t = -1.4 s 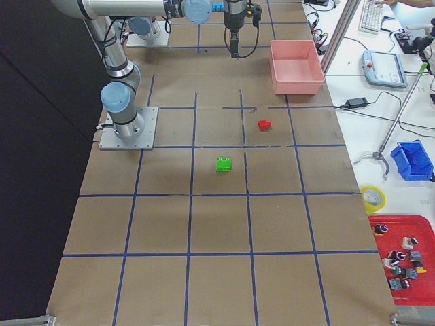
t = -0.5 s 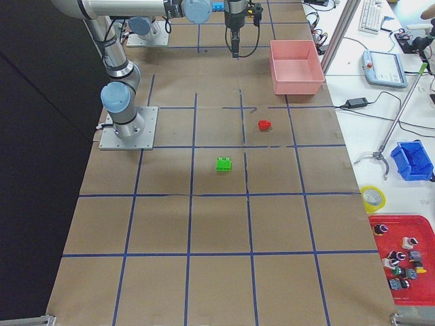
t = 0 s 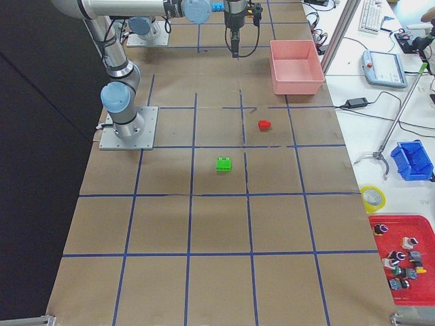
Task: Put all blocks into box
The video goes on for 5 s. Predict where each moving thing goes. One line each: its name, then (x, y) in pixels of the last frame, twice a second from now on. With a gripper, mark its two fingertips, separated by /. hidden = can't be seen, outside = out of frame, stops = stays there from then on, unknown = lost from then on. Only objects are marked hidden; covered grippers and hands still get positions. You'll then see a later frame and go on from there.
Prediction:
robot's left gripper: outside outside outside outside outside outside outside (223, 2)/(223, 8) (223, 5)/(224, 11) stops
robot's right gripper: (236, 43)/(236, 57) (236, 42)/(236, 57) (236, 42)/(235, 57) (235, 44)/(234, 59) (234, 45)/(234, 60) (237, 58)/(238, 73) (239, 91)/(241, 107) (235, 122)/(234, 138) (234, 146)/(233, 163) (233, 155)/(232, 171) (228, 153)/(227, 169)

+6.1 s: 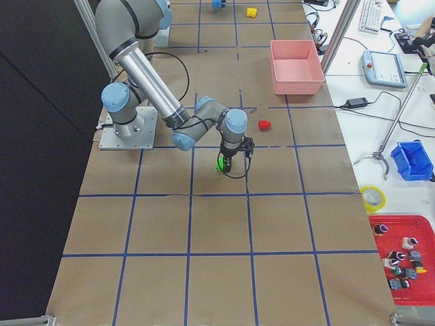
green block: (224, 164) (224, 164) (226, 163) (235, 158) (243, 153) (253, 143) (266, 119) (279, 95) (289, 74) (296, 57) (300, 48)
blue block: (219, 3) hidden hidden hidden hidden (285, 31) (288, 45) (291, 60) (292, 67) stops
robot's left gripper: (224, 5)/(225, 9) outside outside (267, 4)/(262, 7) (279, 20)/(274, 24) (296, 33)/(293, 38) (302, 49)/(301, 55) (299, 46)/(298, 54) (291, 18)/(291, 25) outside outside
robot's right gripper: (225, 155)/(224, 172) (225, 157)/(224, 172) (224, 159)/(224, 170) (226, 157)/(225, 168) (236, 152)/(236, 163) (257, 136)/(259, 148) (276, 102)/(279, 114) (284, 81)/(287, 94) (288, 66)/(290, 78) (297, 47)/(298, 59) (299, 40)/(300, 51)

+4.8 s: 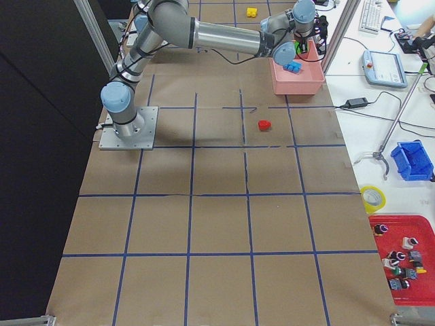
green block: (300, 48) hidden hidden (282, 79) hidden hidden hidden (282, 79) stops
robot's left gripper: outside outside outside (254, 6)/(251, 12) (253, 10)/(250, 16) (255, 9)/(252, 15) (256, 11)/(252, 18) (255, 14)/(252, 19) (255, 11)/(253, 16) outside/(255, 2) outside/(266, 2)
robot's right gripper: (302, 41)/(303, 53) (297, 40)/(298, 52) (297, 37)/(299, 54) (294, 45)/(297, 61) (287, 69)/(294, 84) (269, 101)/(275, 114) (259, 111)/(263, 125) (259, 114)/(261, 128) (259, 117)/(261, 131) (261, 118)/(263, 130) (262, 119)/(264, 130)

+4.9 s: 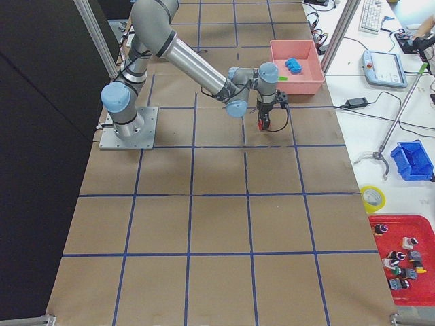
red block: (264, 125) (264, 125) (264, 125) (267, 118) (269, 110) (274, 92) (280, 65) (289, 56) (298, 50) (300, 54) (295, 70)
yellow block: hidden hidden (290, 29) hidden hidden hidden (278, 64) stops
robot's left gripper: outside/(265, 0) (281, 12)/(279, 16) (291, 29)/(292, 34) (295, 45)/(297, 50) (294, 40)/(297, 48) (285, 13)/(289, 21) outside outside outside stops
robot's right gripper: (262, 119)/(264, 130) (262, 120)/(264, 130) (262, 123)/(263, 129) (264, 120)/(265, 125) (268, 110)/(269, 116) (273, 91)/(273, 97) (280, 58)/(279, 65) (290, 50)/(289, 57) (292, 48)/(292, 54) (298, 42)/(298, 55) (299, 38)/(298, 56)

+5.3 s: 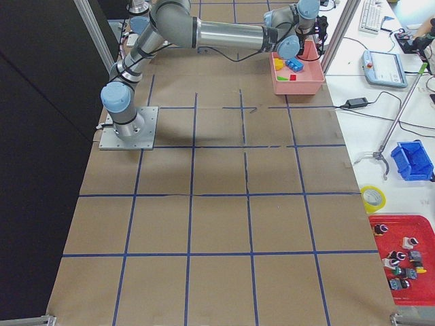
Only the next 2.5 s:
robot's right gripper: (299, 36)/(298, 54) (285, 29)/(287, 46) (248, 28)/(251, 43) (226, 54)/(228, 66) (224, 55)/(226, 68) (224, 51)/(225, 64)

